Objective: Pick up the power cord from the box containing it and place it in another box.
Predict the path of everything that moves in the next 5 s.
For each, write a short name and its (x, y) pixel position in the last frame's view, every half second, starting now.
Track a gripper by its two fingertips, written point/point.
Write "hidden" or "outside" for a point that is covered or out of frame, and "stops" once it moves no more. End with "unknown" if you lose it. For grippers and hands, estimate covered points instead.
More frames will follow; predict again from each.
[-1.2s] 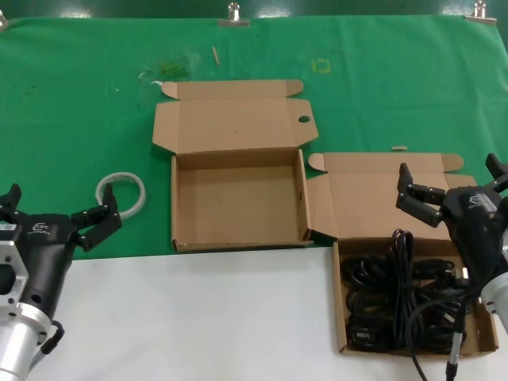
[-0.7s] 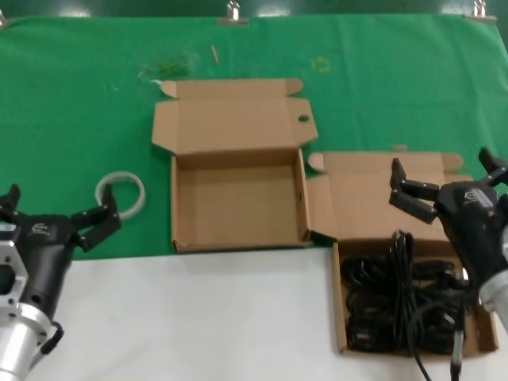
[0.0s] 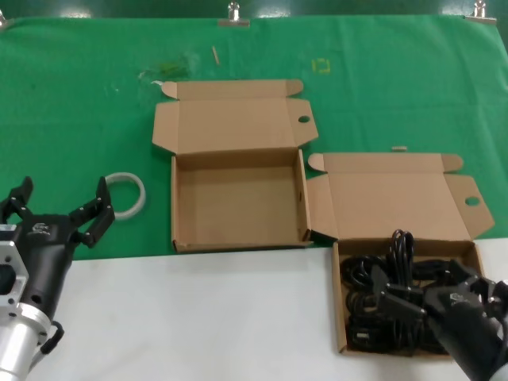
bundled black power cord: (405, 291) (406, 292) (408, 293) (411, 291) (401, 266) (318, 201) (254, 185) (253, 201) (249, 205) stops
robot's left gripper: (32, 173)/(107, 176) (52, 168)/(93, 170) (64, 166)/(82, 167) (71, 166)/(76, 166) (71, 166)/(76, 166) (71, 166)/(76, 166) (71, 166)/(76, 166) (71, 166)/(76, 166) (71, 166)/(76, 166) (65, 166)/(81, 167) (48, 169)/(96, 171)
robot's right gripper: (374, 270)/(447, 262) (374, 291)/(438, 285) (384, 297)/(425, 294) (396, 291)/(417, 289) (406, 256)/(418, 256) (299, 190)/(310, 185) (246, 182)/(254, 174) (247, 168)/(262, 151) (266, 105)/(306, 78) (272, 112)/(337, 74) (293, 117)/(370, 82)

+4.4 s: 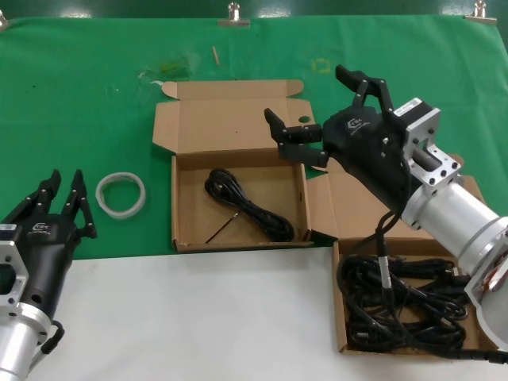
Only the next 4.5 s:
robot's left gripper: (67, 166)/(80, 167) (52, 168)/(93, 170) (42, 170)/(100, 172) (33, 173)/(107, 176) (25, 176)/(112, 180) stops
robot's right gripper: (269, 111)/(330, 74) (288, 116)/(364, 80) (318, 122)/(397, 94) (355, 138)/(436, 118) (394, 163)/(477, 151) (400, 167)/(483, 156) stops

